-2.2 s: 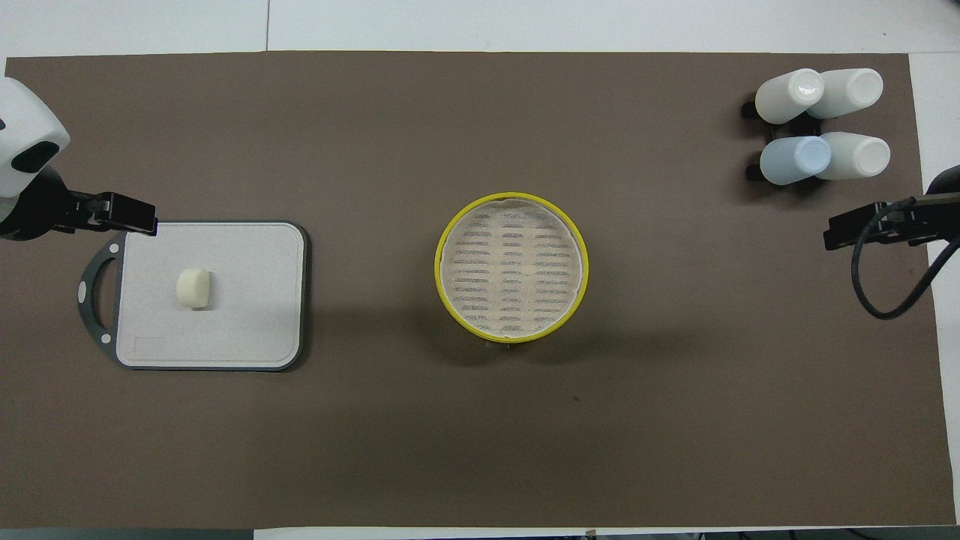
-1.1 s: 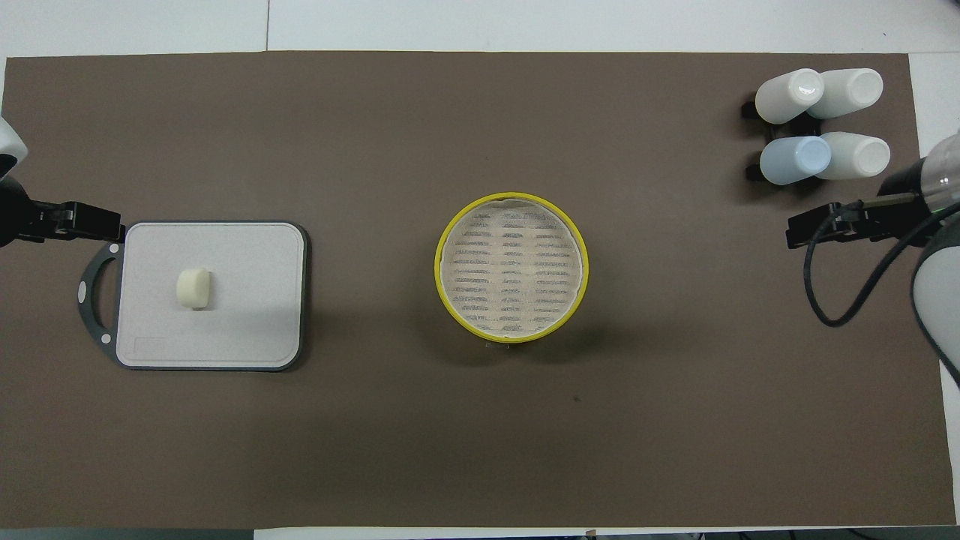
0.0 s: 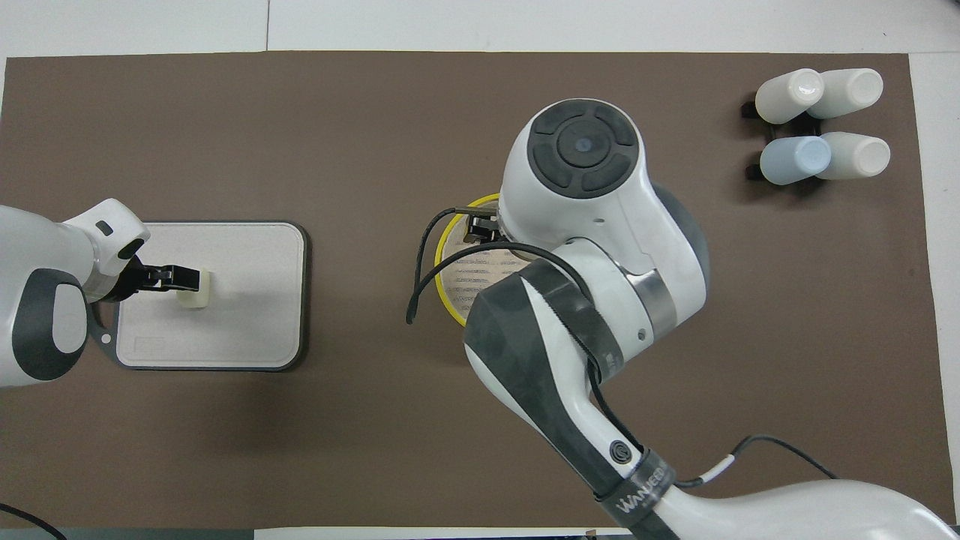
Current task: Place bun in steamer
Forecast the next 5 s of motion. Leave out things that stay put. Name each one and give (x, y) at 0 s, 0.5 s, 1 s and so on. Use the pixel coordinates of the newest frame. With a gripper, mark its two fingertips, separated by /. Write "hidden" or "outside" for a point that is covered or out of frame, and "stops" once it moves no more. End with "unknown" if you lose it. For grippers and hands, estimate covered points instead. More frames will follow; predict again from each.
white bun: (194, 288) (194, 288) (194, 288) (194, 288) (194, 288) (186, 279) (198, 270) (264, 265) (367, 270) (446, 273) hidden
yellow-rimmed steamer lid: (511, 267) (511, 267) (511, 267) (511, 267) (513, 268) (568, 238) (670, 197) (801, 160) (837, 154) (845, 154) (846, 154)
robot's left gripper: (192, 283)/(135, 285) (202, 287)/(147, 289) (215, 291)/(166, 291) (214, 290)/(171, 290) (208, 290)/(187, 290) (192, 280)/(174, 280) (206, 267)/(187, 267) (275, 261)/(256, 263) (372, 258)/(352, 264) (466, 265)/(447, 271) (515, 259)/(496, 265)
robot's right gripper: (556, 251)/(490, 242) (497, 246)/(436, 237) (473, 250)/(413, 245) (473, 261)/(419, 257) (443, 268)/(437, 268) (453, 259)/(447, 259) (590, 193)/(584, 194) (740, 169)/(734, 170) (751, 170)/(745, 171) (772, 168)/(766, 169) (769, 170)/(763, 171)

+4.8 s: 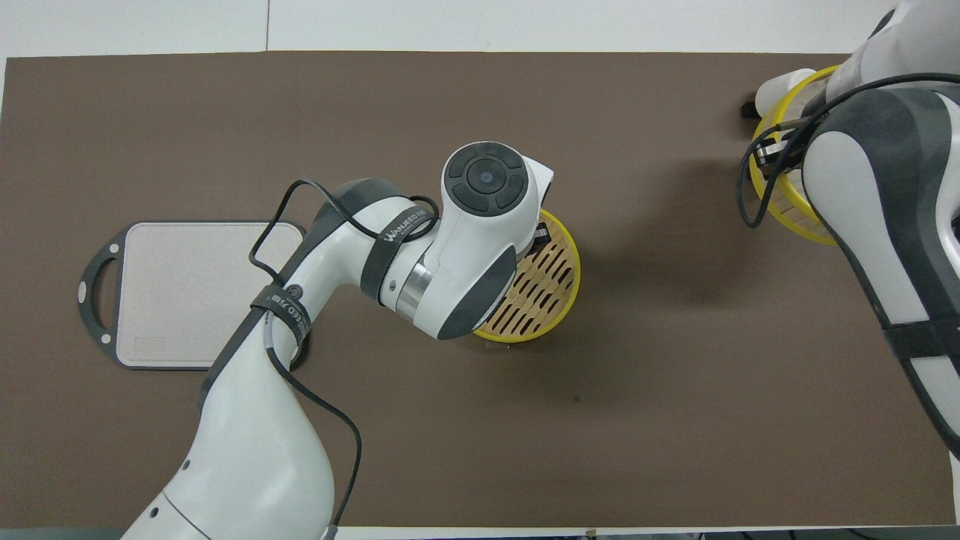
yellow-rimmed steamer lid: (849, 154) (842, 154) (828, 150) (821, 151) (815, 155) (782, 164) (725, 180) hidden hidden (566, 228) (544, 241)
robot's left gripper: (509, 255)/(490, 261) (511, 259)/(492, 265) (510, 268)/(491, 274) (522, 268)/(486, 279) (513, 241)/(459, 261) (374, 184)/(313, 213) (202, 187)/(133, 202) (161, 198)/(89, 209) (145, 226)/(72, 234) (152, 253)/(77, 259) (151, 239)/(76, 245)
robot's right gripper: (773, 170)/(767, 171) (767, 170)/(762, 171) (754, 165)/(748, 166) (748, 167)/(742, 168) (747, 169)/(741, 170) (709, 176)/(703, 177) (624, 195)/(618, 195) (574, 212)/(569, 213) (532, 220)/(527, 221) (485, 237)/(479, 238) (455, 252)/(450, 252)

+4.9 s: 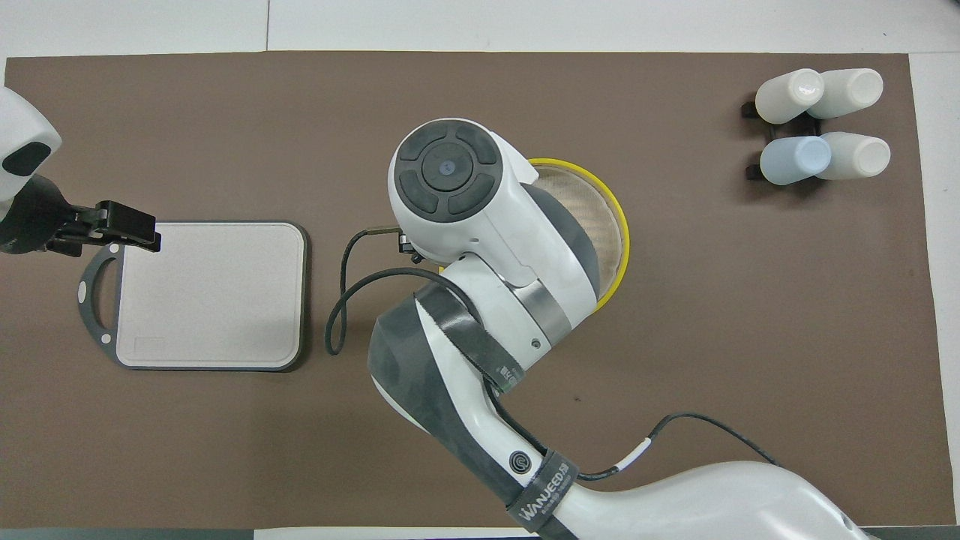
yellow-rimmed steamer lid: (546, 240) (524, 247) (512, 249) (510, 252) (511, 258) (514, 258) (513, 260) (516, 262) stops
robot's right gripper: (460, 249)/(454, 249) (441, 252)/(436, 252) (434, 252)/(429, 252) (437, 255)/(432, 255) (439, 259)/(435, 259) (441, 261)/(436, 261) (441, 263)/(436, 263) (443, 266)/(438, 266) stops

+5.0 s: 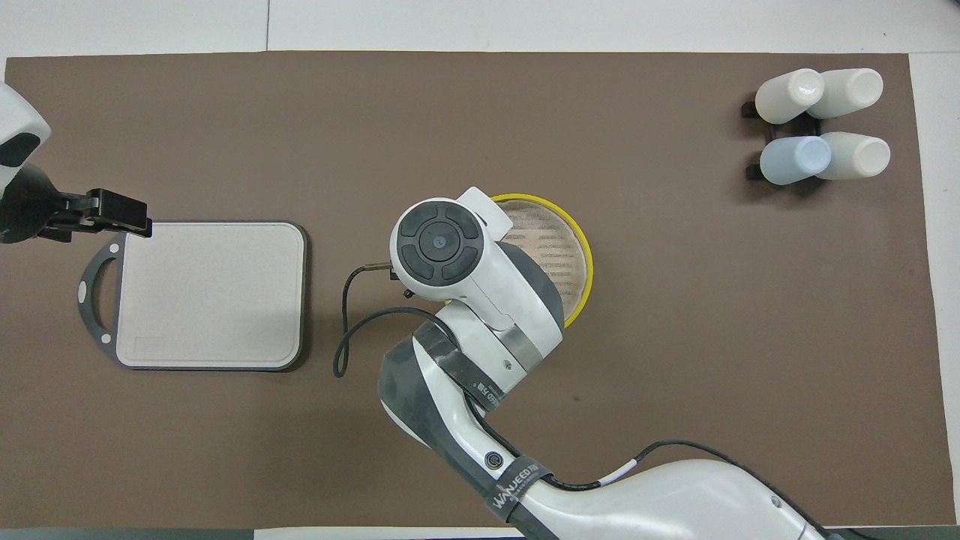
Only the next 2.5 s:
robot's right gripper: (444, 271)/(439, 272) (440, 271)/(435, 271) (451, 272)/(428, 272) (473, 268)/(414, 269) (550, 216)/(485, 218) (687, 202)/(618, 213)

